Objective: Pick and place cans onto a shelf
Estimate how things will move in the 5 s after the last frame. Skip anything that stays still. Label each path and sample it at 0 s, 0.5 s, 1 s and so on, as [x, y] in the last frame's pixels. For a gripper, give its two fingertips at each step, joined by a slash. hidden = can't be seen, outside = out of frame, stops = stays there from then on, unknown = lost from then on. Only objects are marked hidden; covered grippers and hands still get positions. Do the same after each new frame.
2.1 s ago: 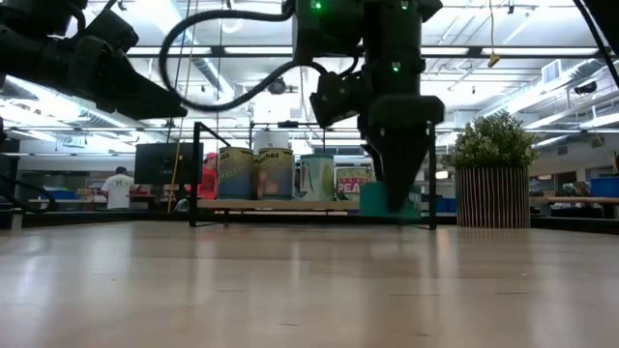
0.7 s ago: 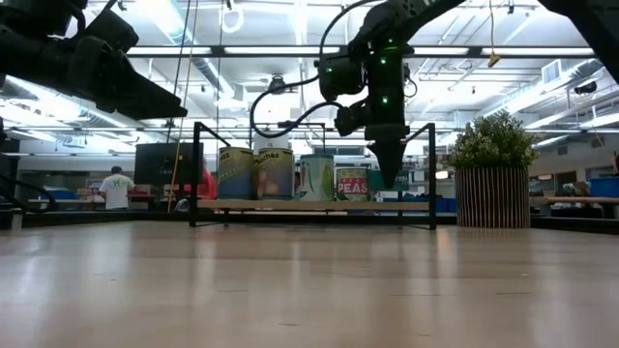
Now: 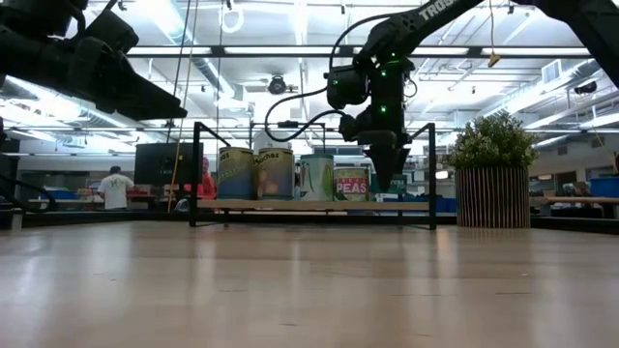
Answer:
robot's right gripper: [383, 190]/[392, 186] [384, 190]/[394, 183] [383, 190]/[393, 182] [385, 190]/[394, 186] [383, 190]/[394, 186] [384, 188]/[394, 184] [386, 177]/[384, 174] [379, 178]/[377, 177] [370, 178]/[368, 176] [365, 177]/[363, 175] [362, 177]/[360, 174]

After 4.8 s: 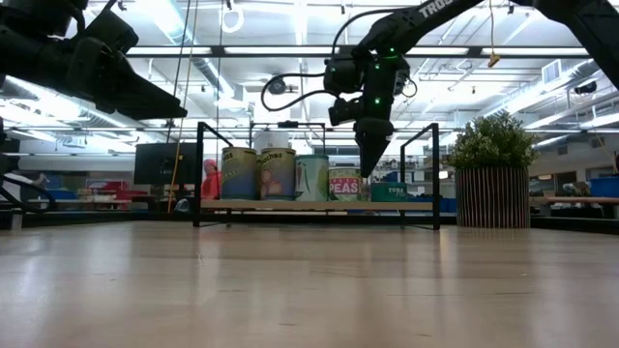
robot's right gripper: [363, 177]/[362, 175] [375, 179]/[371, 174] [374, 166]/[371, 155] [365, 164]/[365, 151] [353, 176]/[354, 157] [346, 174]/[350, 156] [346, 174]/[350, 156] [350, 166]/[351, 147] [384, 172]/[384, 155] [406, 190]/[400, 168] [403, 196]/[396, 175]

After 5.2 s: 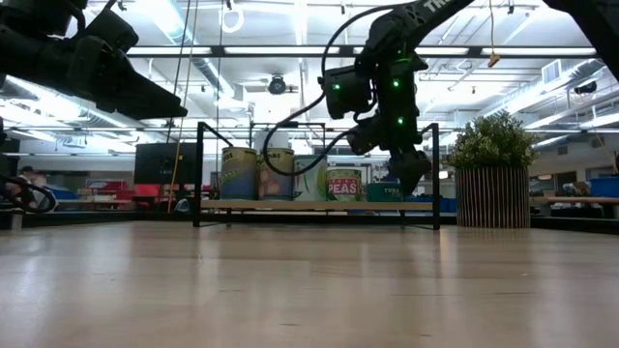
robot's left gripper: [187, 113]/[181, 103] [187, 113]/[181, 103] [187, 113]/[181, 103] [187, 114]/[180, 105] [189, 108]/[180, 96] [193, 88]/[184, 76] [195, 80]/[182, 65] [192, 62]/[159, 34] [192, 63]/[161, 31] [192, 68]/[161, 37] [192, 70]/[161, 39]
robot's right gripper: [408, 195]/[401, 174] [398, 196]/[393, 174] [402, 188]/[396, 165] [368, 157]/[371, 137] [362, 137]/[369, 121] [377, 115]/[390, 119] [404, 65]/[410, 90] [437, 42]/[434, 72] [463, 43]/[457, 72] [478, 45]/[470, 75] [480, 55]/[471, 85]

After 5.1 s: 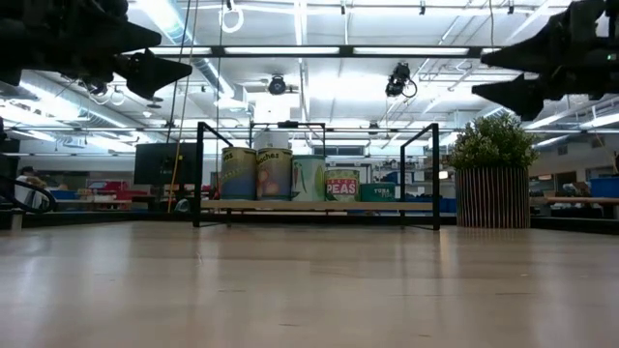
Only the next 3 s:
robot's left gripper: [191, 70]/[161, 39] [195, 59]/[171, 32] [177, 49]/[165, 25] [167, 48]/[149, 28] [169, 85]/[155, 62] stops
robot's right gripper: [478, 61]/[470, 89] [473, 74]/[471, 99] [471, 86]/[471, 108] stops

